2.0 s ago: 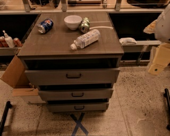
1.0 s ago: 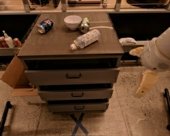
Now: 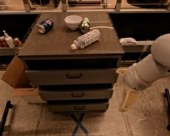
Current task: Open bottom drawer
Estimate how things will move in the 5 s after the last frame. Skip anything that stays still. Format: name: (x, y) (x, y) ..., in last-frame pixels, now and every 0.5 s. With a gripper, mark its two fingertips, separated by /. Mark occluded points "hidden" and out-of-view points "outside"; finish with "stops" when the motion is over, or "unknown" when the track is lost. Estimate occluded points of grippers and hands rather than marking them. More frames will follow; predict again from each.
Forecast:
robot gripper with yellow fingers: (116, 71)/(121, 110) (108, 83)/(113, 119) (104, 91)/(109, 124) (101, 96)/(107, 128) (98, 102)/(105, 132) (97, 109)/(104, 135) (96, 112)/(103, 135) (97, 110)/(103, 134) (97, 108)/(103, 133) (97, 105)/(102, 129) (95, 103)/(100, 124)

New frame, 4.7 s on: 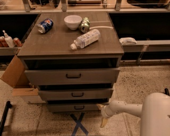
grey bottom drawer with black handle: (78, 106) (78, 106) (78, 107) (78, 107) (78, 108) (78, 110) stops
robot gripper with yellow fingers: (97, 104)/(102, 127) (94, 102)/(99, 123) (93, 102)/(97, 119) (92, 103)/(95, 117) (91, 105)/(92, 114) (91, 108)/(92, 114) (91, 108)/(92, 114) (91, 108)/(93, 116) (90, 106)/(94, 120) (89, 105)/(95, 124) (89, 107)/(94, 126)

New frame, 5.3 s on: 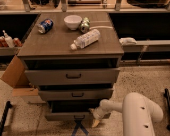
grey bottom drawer with black handle: (78, 112) (78, 115) (78, 116) (78, 117) (78, 117) (78, 118) (78, 122) stops
grey top drawer with black handle: (73, 73) (73, 73) (73, 74) (73, 75) (73, 75) (73, 76) stops
robot gripper with yellow fingers: (89, 109)/(92, 127) (89, 115)/(91, 126) (89, 115)/(93, 128) (90, 112)/(95, 132) (91, 114)/(96, 134) (92, 119)/(94, 132) (93, 128)/(95, 135) (93, 129)/(95, 135) (94, 130)/(95, 135) (99, 123)/(101, 135) (104, 115)/(107, 135)

